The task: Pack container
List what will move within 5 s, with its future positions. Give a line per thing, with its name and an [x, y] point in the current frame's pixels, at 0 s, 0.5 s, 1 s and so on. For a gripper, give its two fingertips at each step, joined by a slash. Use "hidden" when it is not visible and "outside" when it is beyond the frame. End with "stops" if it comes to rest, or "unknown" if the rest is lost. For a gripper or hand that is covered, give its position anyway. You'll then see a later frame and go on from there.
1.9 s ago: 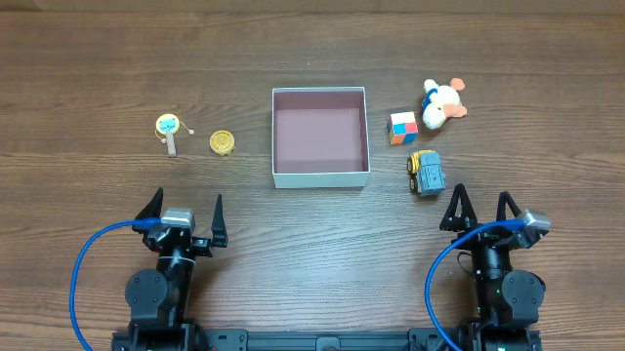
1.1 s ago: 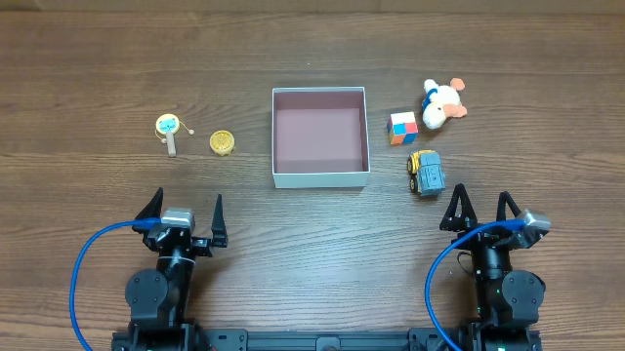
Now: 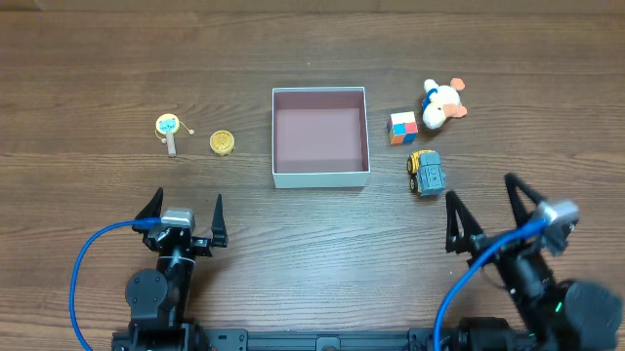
yellow and blue toy truck: [426, 173] [426, 173] [426, 173] [426, 173] [426, 173] [426, 173] [426, 173] [426, 173] [426, 173] [430, 161] [435, 142]
robot's right gripper: [450, 191]/[506, 174] [462, 144]/[518, 147] [423, 161]/[472, 161] [418, 153]/[465, 151] [415, 168]/[460, 166] [413, 178]/[458, 176] [413, 181]/[456, 178] [414, 180]/[454, 178] [418, 181]/[448, 179] [423, 179]/[443, 178] [428, 149]/[450, 147]

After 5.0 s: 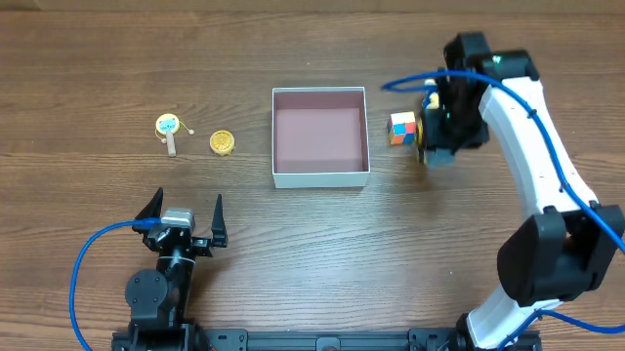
yellow and blue toy truck: [436, 140] [365, 131] [340, 139] [341, 140] [340, 147] [329, 153] [314, 158] [310, 160] stops
robot's right gripper: [426, 145]/[448, 143] [342, 135]/[364, 130] [331, 149]/[352, 145] [335, 147]/[356, 144] [334, 147]/[358, 143] [331, 146]/[360, 141] [397, 95]/[438, 97] [408, 117]/[449, 115] [397, 126]/[435, 123] [409, 113]/[449, 113] [433, 105]/[473, 110]

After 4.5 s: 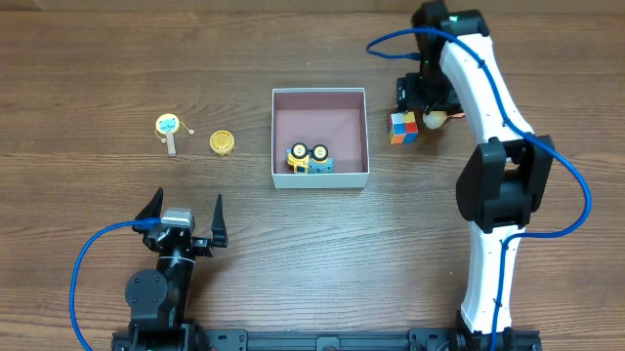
plush duck: [442, 103] [443, 103] [445, 103] [451, 101] [447, 86] [371, 94] [344, 107] [341, 123] [338, 136] stops
robot's right gripper: [409, 113]/[449, 113] [433, 105]/[473, 110] [426, 109]/[464, 114] [438, 113]/[451, 115] [453, 86]/[461, 87] [341, 103]/[352, 101] [340, 120]/[361, 115] [336, 120]/[359, 114] [323, 117]/[369, 106] [414, 85]/[463, 90] [408, 127]/[454, 126]

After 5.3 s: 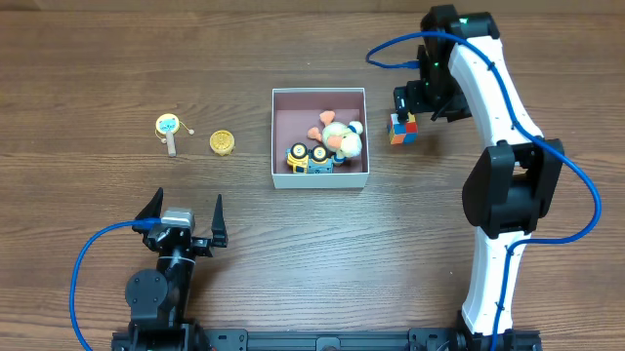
robot's right gripper: [403, 124]/[447, 119] [391, 136]/[433, 128] [390, 133]/[432, 124] [388, 126]/[429, 117] [386, 133]/[427, 124] [393, 132]/[420, 126] [400, 133]/[423, 128] [403, 100]/[431, 95] [397, 124]/[423, 119] [396, 130]/[422, 125] [400, 135]/[419, 131]

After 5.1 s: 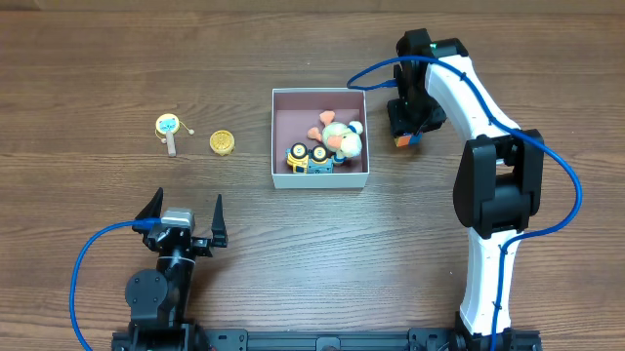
multicoloured puzzle cube: [406, 130] hidden hidden [312, 108] [307, 114] [300, 121] stops
robot's left gripper: [164, 191]/[218, 196] [164, 191]/[218, 196] [164, 191]/[218, 196] [164, 191]/[218, 196] [164, 191]/[218, 196] [164, 191]/[218, 196] [164, 191]/[218, 196] [164, 191]/[218, 196] [164, 191]/[218, 196] [165, 191]/[218, 197] [173, 194]/[228, 209]
robot's right gripper: [401, 136]/[420, 132] [382, 97]/[404, 91] [319, 121]/[339, 110] [305, 119]/[328, 107] [302, 122]/[328, 109] [314, 96]/[362, 86] [423, 59]/[474, 68] [458, 122]/[508, 134] [476, 139]/[527, 156] stops

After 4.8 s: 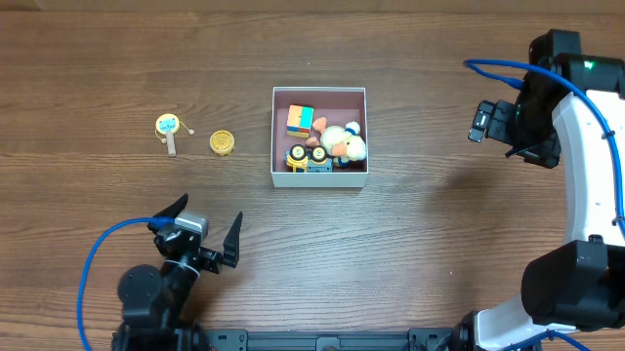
round yellow toy: [222, 142] [222, 142] [222, 142] hidden [222, 142] [222, 142] [222, 142] [222, 142] [223, 142] [222, 126] [247, 106]
robot's left gripper: [188, 198]/[238, 214] [172, 161]/[225, 172] [185, 133]/[234, 134] [193, 156]/[237, 157] [192, 138]/[235, 139] [195, 138]/[237, 139] [204, 140]/[245, 143] [206, 141]/[247, 144] [218, 142]/[236, 143] [216, 139]/[235, 141] [235, 96]/[256, 98]

